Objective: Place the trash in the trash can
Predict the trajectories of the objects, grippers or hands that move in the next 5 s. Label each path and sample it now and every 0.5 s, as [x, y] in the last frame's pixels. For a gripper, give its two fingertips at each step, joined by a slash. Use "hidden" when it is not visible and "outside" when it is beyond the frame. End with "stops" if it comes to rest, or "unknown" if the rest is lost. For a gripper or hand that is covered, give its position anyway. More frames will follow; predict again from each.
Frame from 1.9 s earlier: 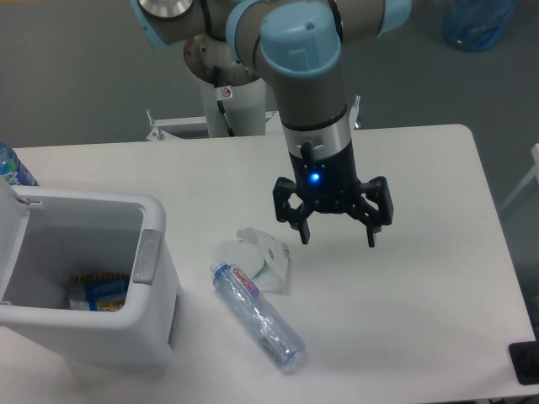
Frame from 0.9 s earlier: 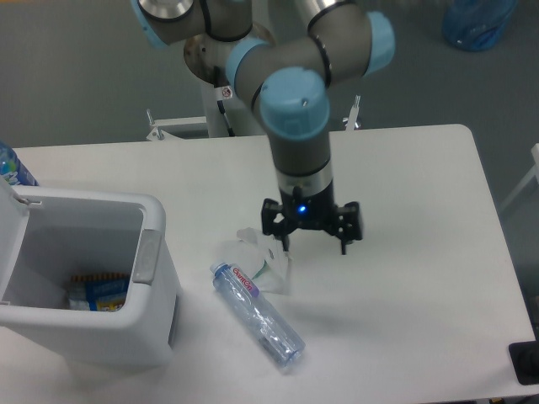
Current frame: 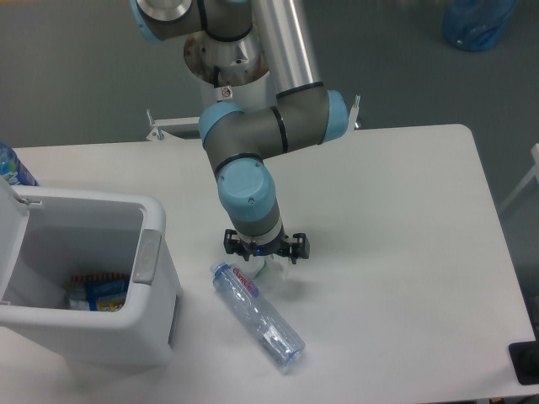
crumpled white wrapper: [258, 260] [263, 259] [267, 249] [252, 256] [203, 249] [120, 229] [74, 229] [102, 274] [108, 287] stops
gripper: [295, 258]/[251, 255] [277, 260]/[274, 259] [283, 249]/[283, 249] [275, 252]/[275, 252] [234, 237]/[234, 237] [151, 216]/[151, 216] [100, 225]/[100, 225] [150, 240]/[80, 215] [222, 233]/[154, 234] [289, 268]/[233, 288] [308, 315]/[259, 337]

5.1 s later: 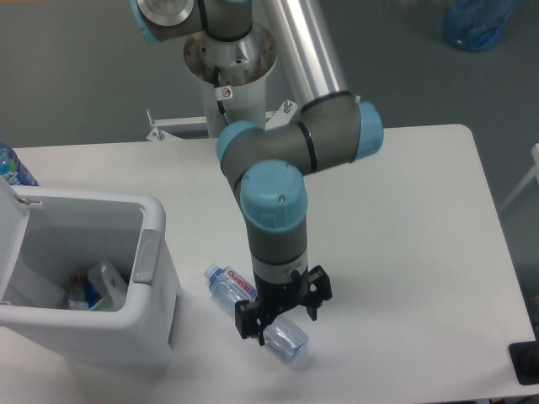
clear plastic bottle: [258, 315] [258, 315] [258, 315] [258, 315] [258, 315] [257, 312] [258, 309] [260, 304] [260, 303] [263, 304] [288, 306]
gripper: [311, 318]/[263, 341] [323, 325]/[280, 349] [325, 328]/[283, 353] [323, 336]/[282, 361] [320, 334]/[280, 359] [317, 337]/[283, 358] [313, 337]/[283, 356] [310, 336]/[283, 353] [309, 337]/[284, 352] [309, 338]/[286, 352] [347, 347]/[320, 364]

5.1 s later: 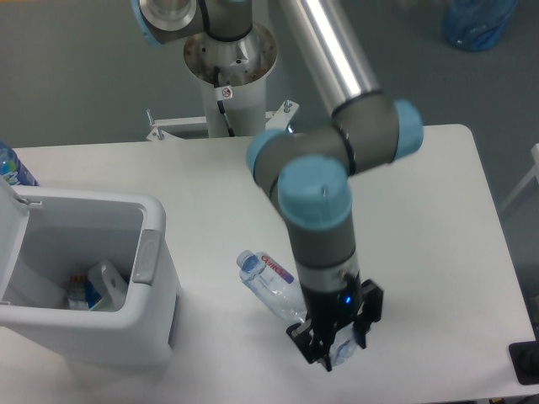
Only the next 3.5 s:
clear plastic bottle: [296, 306] [275, 291] [253, 276] [189, 277] [117, 284] [90, 289] stops
gripper: [357, 347]/[329, 365] [383, 319]/[347, 339] [314, 311]/[268, 325] [258, 305]/[208, 316] [161, 321]/[109, 328] [120, 333]/[59, 338] [139, 327]/[55, 330] [172, 320]/[94, 319]

